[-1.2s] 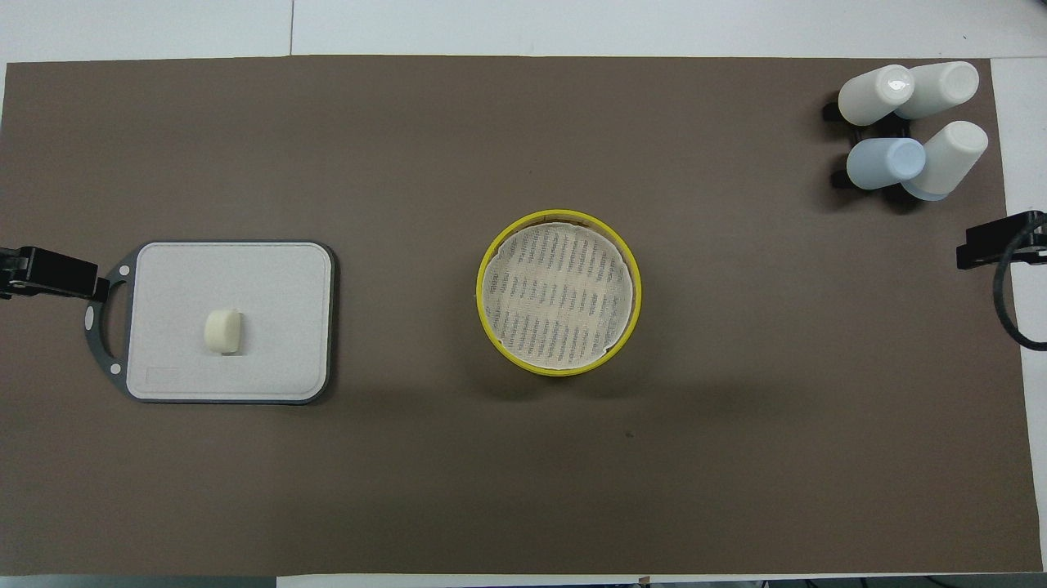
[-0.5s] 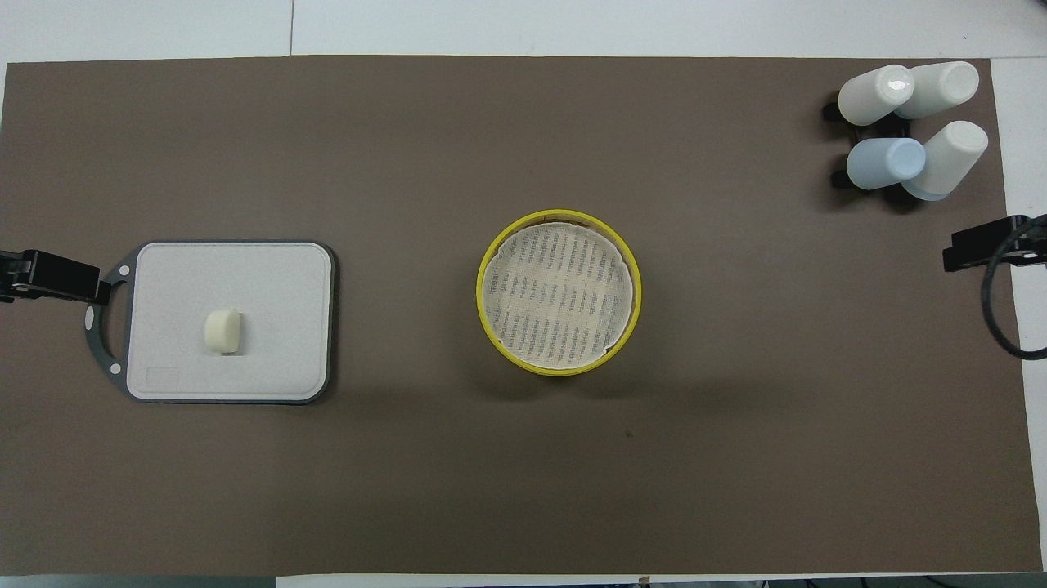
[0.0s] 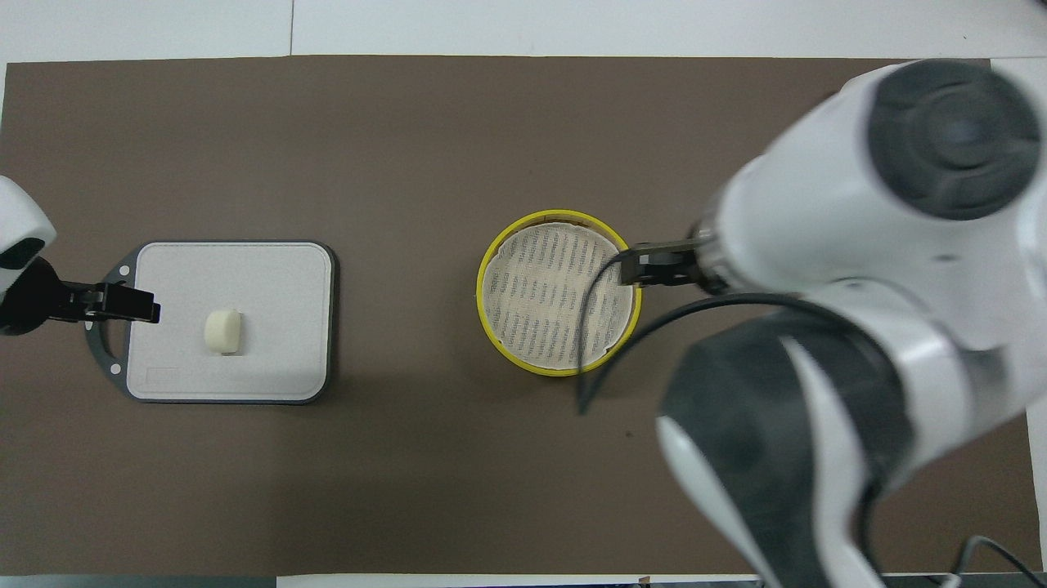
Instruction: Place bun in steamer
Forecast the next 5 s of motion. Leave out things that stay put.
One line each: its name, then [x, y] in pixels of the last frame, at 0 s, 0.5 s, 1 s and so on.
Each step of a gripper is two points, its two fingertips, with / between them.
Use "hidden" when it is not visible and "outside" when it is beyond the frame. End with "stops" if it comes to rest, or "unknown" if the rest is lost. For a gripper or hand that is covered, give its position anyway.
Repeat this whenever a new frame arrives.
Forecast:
small white bun: [222, 332] [222, 332] [222, 332] [213, 323] [292, 291] [432, 250] hidden hidden hidden hidden hidden
yellow-rimmed woven steamer lid: [560, 292] [560, 292] [560, 292] [624, 272] [770, 255] [931, 249] [930, 247] [884, 241] [702, 266] [582, 291] [555, 291]
robot's left gripper: [194, 324]/[127, 325] [240, 322]/[183, 319] [239, 325]/[198, 323] [235, 330]/[211, 329] [253, 265]/[226, 271] [510, 260]/[484, 270] [547, 292]/[524, 300] [538, 280]/[482, 304] [277, 263]/[203, 290] [138, 303]/[52, 308] [109, 312]/[20, 317]
robot's right gripper: [582, 280]/[504, 278] [506, 293]/[442, 290] [495, 297]/[461, 295] [504, 299]/[499, 300] [717, 268]/[711, 271] [877, 280]/[870, 282] [856, 284]/[850, 287] [843, 275]/[837, 277] [564, 300]/[558, 301] [480, 290]/[475, 290] [486, 294]/[480, 294]

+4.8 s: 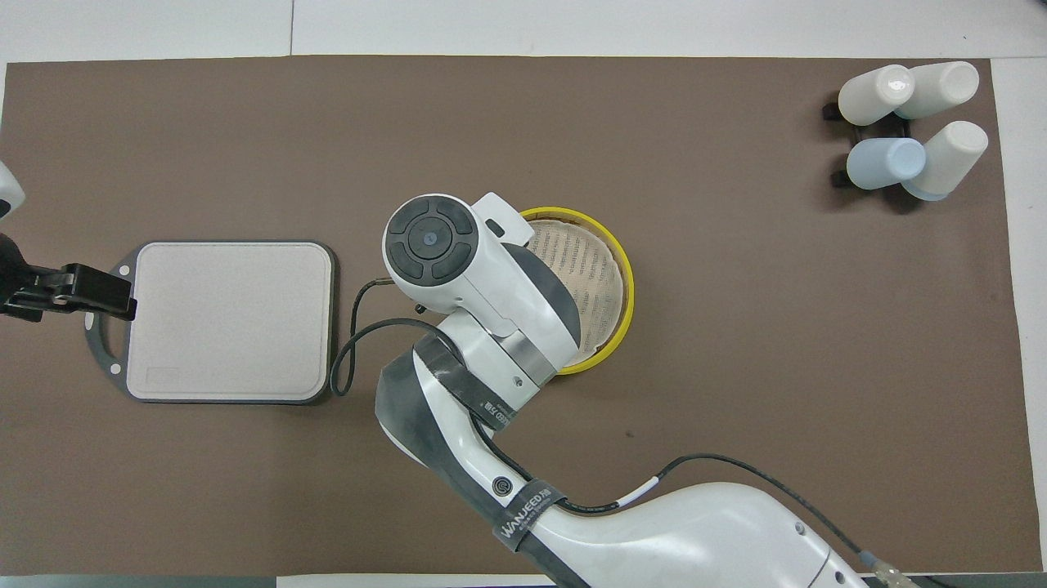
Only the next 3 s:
robot's left gripper: [121, 309]/[34, 312] [96, 306]/[6, 311] [99, 289]/[10, 295] [92, 278]/[2, 284] stops
robot's right gripper: [476, 295]/[471, 295] [485, 294]/[480, 294] [500, 294]/[470, 294] [664, 230]/[584, 229] [861, 295]/[766, 296] [933, 263]/[841, 267] [961, 256]/[868, 256]

